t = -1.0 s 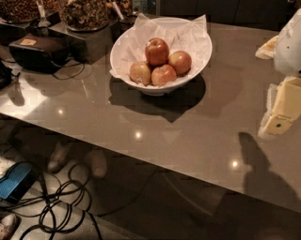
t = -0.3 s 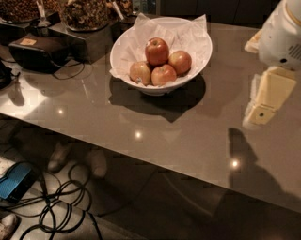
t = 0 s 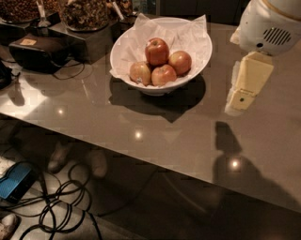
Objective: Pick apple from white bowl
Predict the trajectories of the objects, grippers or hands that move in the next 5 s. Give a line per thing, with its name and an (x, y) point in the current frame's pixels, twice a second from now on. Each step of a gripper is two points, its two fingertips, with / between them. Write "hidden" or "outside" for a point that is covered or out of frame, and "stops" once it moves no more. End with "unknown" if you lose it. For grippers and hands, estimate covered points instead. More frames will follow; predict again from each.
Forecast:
robot gripper with yellow fingers: (231, 113)/(232, 41) (222, 108)/(229, 38) (204, 95)/(221, 30) (203, 94)/(223, 29) (193, 89)/(215, 24) (180, 80)/(204, 18) (168, 70)/(191, 10) (164, 66)/(187, 9) (151, 53)/(175, 2) (144, 47)/(170, 2) (142, 45)/(170, 5)

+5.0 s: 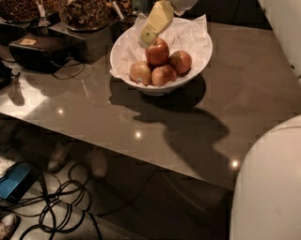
red apple with sticker: (157, 52) (157, 52) (157, 52) (157, 52) (157, 52) (157, 52) (157, 52) (157, 52) (157, 52) (156, 48) (154, 37)
robot gripper with yellow fingers: (142, 45)/(170, 5) (142, 47)/(169, 9) (142, 49)/(168, 14) (143, 52)/(168, 20) (144, 58)/(167, 30) (145, 63)/(167, 36) (145, 68)/(168, 42) (148, 67)/(165, 44) (150, 65)/(162, 46) (150, 62)/(162, 42) (148, 53)/(161, 31)

